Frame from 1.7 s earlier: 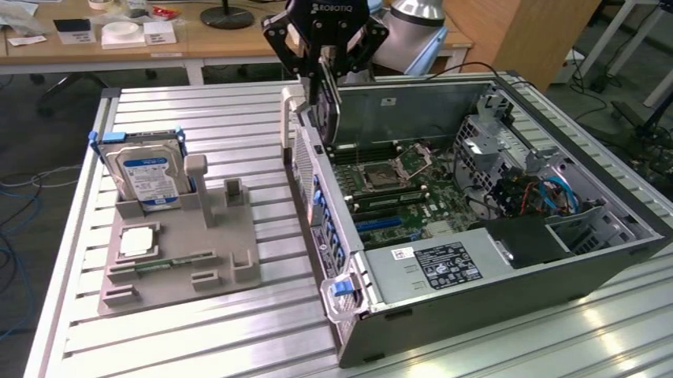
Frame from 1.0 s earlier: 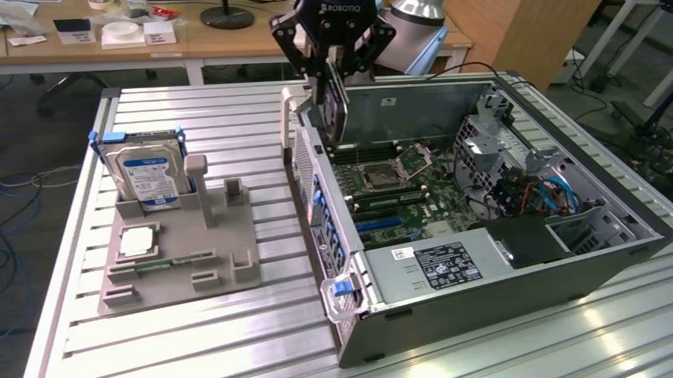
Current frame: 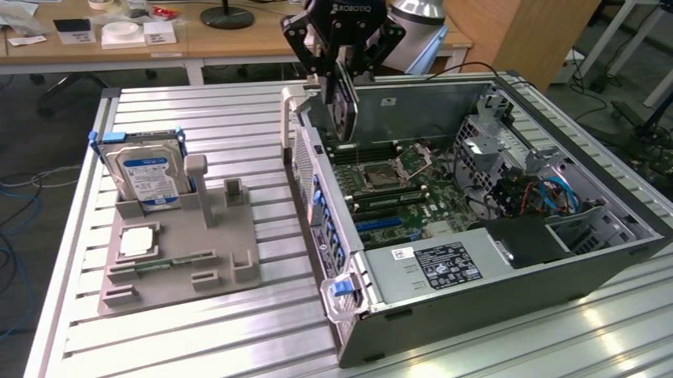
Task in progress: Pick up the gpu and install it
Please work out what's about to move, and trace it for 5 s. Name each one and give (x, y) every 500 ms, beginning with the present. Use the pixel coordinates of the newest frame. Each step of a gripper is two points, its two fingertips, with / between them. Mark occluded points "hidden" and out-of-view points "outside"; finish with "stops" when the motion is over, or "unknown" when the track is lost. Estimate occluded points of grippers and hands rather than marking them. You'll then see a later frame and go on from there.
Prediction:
graphics card with black fan: (342, 91) (346, 91) (351, 90) (355, 90) (360, 90) (365, 89) (369, 89) (374, 89) (378, 89) (383, 89) (387, 89)
black Robotiq gripper: (328, 102)/(346, 101) (333, 102)/(350, 101) (337, 102)/(355, 100) (342, 102)/(360, 100) (346, 101)/(364, 100) (350, 101)/(368, 100) (354, 101)/(372, 100) (359, 100)/(377, 99) (363, 100)/(381, 99) (367, 100)/(385, 99) (371, 100)/(388, 99)

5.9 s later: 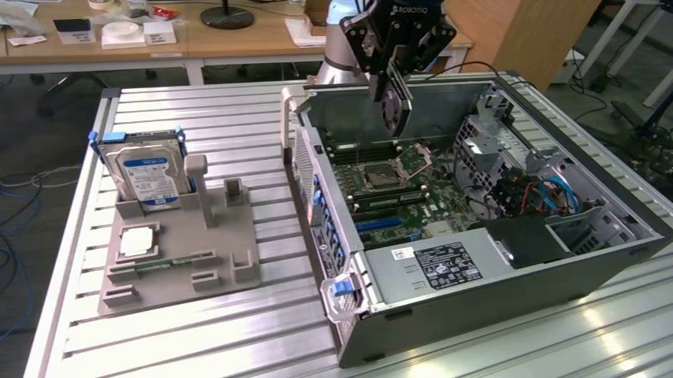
graphics card with black fan: (393, 88) (397, 88) (400, 88) (404, 88) (407, 88) (412, 88) (416, 88) (420, 87) (424, 87) (428, 87) (432, 87)
black Robotiq gripper: (376, 100)/(394, 99) (380, 100)/(398, 98) (383, 100)/(401, 98) (387, 100)/(405, 98) (390, 100)/(408, 98) (394, 99)/(412, 98) (398, 99)/(416, 98) (402, 99)/(420, 98) (406, 99)/(424, 98) (411, 98)/(427, 97) (414, 98)/(431, 97)

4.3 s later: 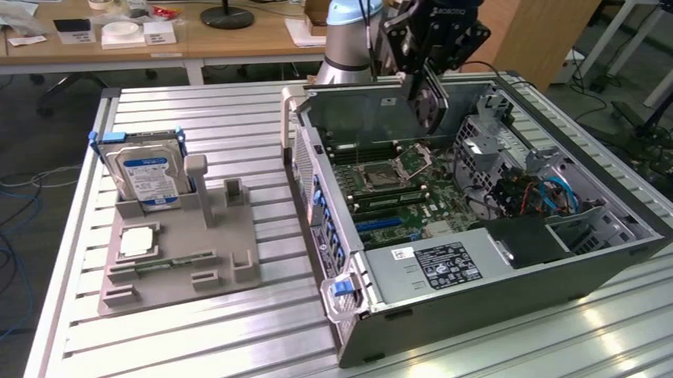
graphics card with black fan: (426, 87) (430, 87) (435, 87) (439, 86) (443, 86) (447, 86) (451, 86) (455, 86) (459, 86) stops
black Robotiq gripper: (409, 99)/(426, 98) (413, 98)/(430, 97) (417, 98)/(434, 97) (421, 98)/(438, 97) (425, 98)/(442, 97) (429, 98)/(446, 97) (433, 97)/(450, 96) (437, 97)/(453, 96) (441, 97)/(458, 96) stops

